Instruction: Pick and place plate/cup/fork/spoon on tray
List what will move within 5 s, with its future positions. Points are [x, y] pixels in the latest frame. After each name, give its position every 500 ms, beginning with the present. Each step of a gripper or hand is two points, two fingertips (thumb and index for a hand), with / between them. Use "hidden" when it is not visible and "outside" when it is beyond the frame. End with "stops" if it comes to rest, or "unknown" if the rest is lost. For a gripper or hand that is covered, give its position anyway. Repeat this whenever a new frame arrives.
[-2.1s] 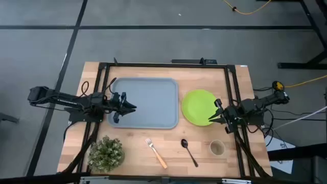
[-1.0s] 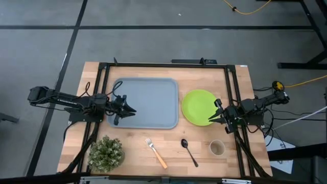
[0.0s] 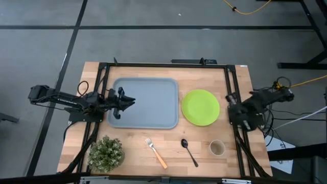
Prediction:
beige cup: [217, 148] [217, 148] [217, 148] [217, 148] [217, 148] [217, 148] [217, 148] [217, 148] [217, 148] [216, 147] [210, 139]
robot's right gripper: [230, 119]/[229, 117] [214, 138]/[213, 136] [223, 146]/[221, 145] [202, 124]/[201, 122] [217, 144]/[212, 138] [220, 150]/[214, 145] [222, 149]/[219, 144] [216, 145]/[214, 140] [216, 142]/[214, 136] stops

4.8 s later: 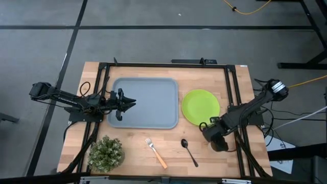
beige cup: [216, 147] [201, 128] [186, 108] hidden hidden hidden [168, 89] stops
robot's right gripper: [215, 141]/[214, 136] [215, 141]/[215, 140] [192, 117]/[192, 117] [170, 87]/[170, 87] [169, 87]/[169, 87] [172, 85]/[172, 85] [170, 86]/[170, 86] [169, 86]/[169, 85] [168, 85]/[168, 85] [169, 88]/[169, 85] [169, 82]/[170, 78]

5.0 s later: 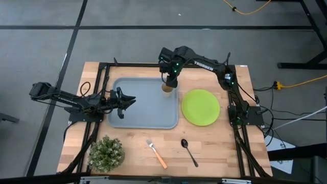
passerby's hand: outside outside outside outside [42, 109]/[48, 114] [58, 45]/[61, 51] outside outside outside outside outside
robot's right gripper: [169, 82]/[170, 78] [185, 92]/[185, 89] [202, 116]/[203, 113] [199, 120]/[201, 117] [205, 127]/[206, 123] [205, 124]/[205, 120] [210, 125]/[210, 121] [209, 124]/[210, 120] [205, 125]/[205, 121] [205, 125]/[204, 120] [204, 121]/[204, 121]

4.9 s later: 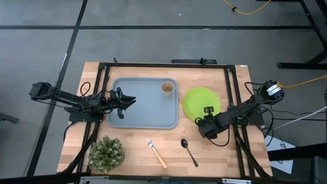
green plate: [201, 105] [205, 101] [188, 82] [162, 81] [148, 83] [140, 91] [138, 98] [139, 101] [139, 103] stops
robot's left gripper: [136, 98]/[136, 101] [136, 98]/[136, 101] [136, 98]/[136, 101] [134, 93]/[135, 95] [125, 86]/[126, 90] [111, 78]/[112, 81] stops
robot's right gripper: [205, 122]/[205, 121] [207, 114]/[207, 114] [194, 101]/[194, 101] [171, 97]/[171, 97] [165, 88]/[165, 88] [158, 96]/[158, 96] [152, 106]/[152, 106] [153, 110]/[152, 109] [152, 111]/[151, 110] [151, 112]/[150, 110] [162, 108]/[161, 105]

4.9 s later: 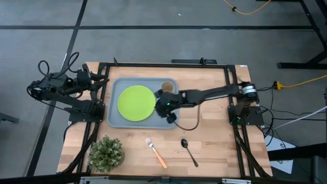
robot's left gripper: [109, 76]/[110, 79] [109, 76]/[110, 79] [109, 77]/[110, 80] [109, 77]/[110, 80] [111, 82]/[111, 85] stops
robot's right gripper: [155, 110]/[154, 107] [197, 118]/[197, 115] [209, 134]/[208, 131] [205, 140]/[205, 138] [196, 132]/[197, 130] [192, 150]/[192, 148] [192, 158]/[193, 157] [190, 155]/[190, 154] [187, 154]/[188, 150] [188, 155]/[189, 151] [189, 150]/[190, 150]

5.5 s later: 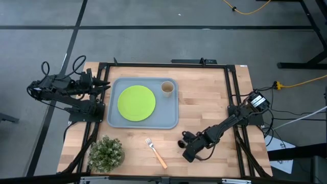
black spoon: [189, 150] [179, 140] [171, 124] [169, 114] [168, 112] stops
robot's left gripper: [111, 83]/[111, 86] [111, 83]/[111, 86] [111, 84]/[111, 87] [111, 86]/[111, 89] [111, 86]/[111, 89] [111, 87]/[111, 90] [136, 107]/[135, 110] [161, 127]/[161, 130] [164, 131]/[164, 134] [160, 140]/[161, 143] [153, 149]/[153, 151]
robot's right gripper: [188, 148]/[188, 147] [178, 144]/[178, 143] [170, 122]/[170, 122] [169, 112]/[169, 112] [169, 111]/[170, 111] [162, 120]/[163, 119] [190, 142]/[191, 140] [203, 137]/[204, 135] [205, 140]/[206, 138] stops

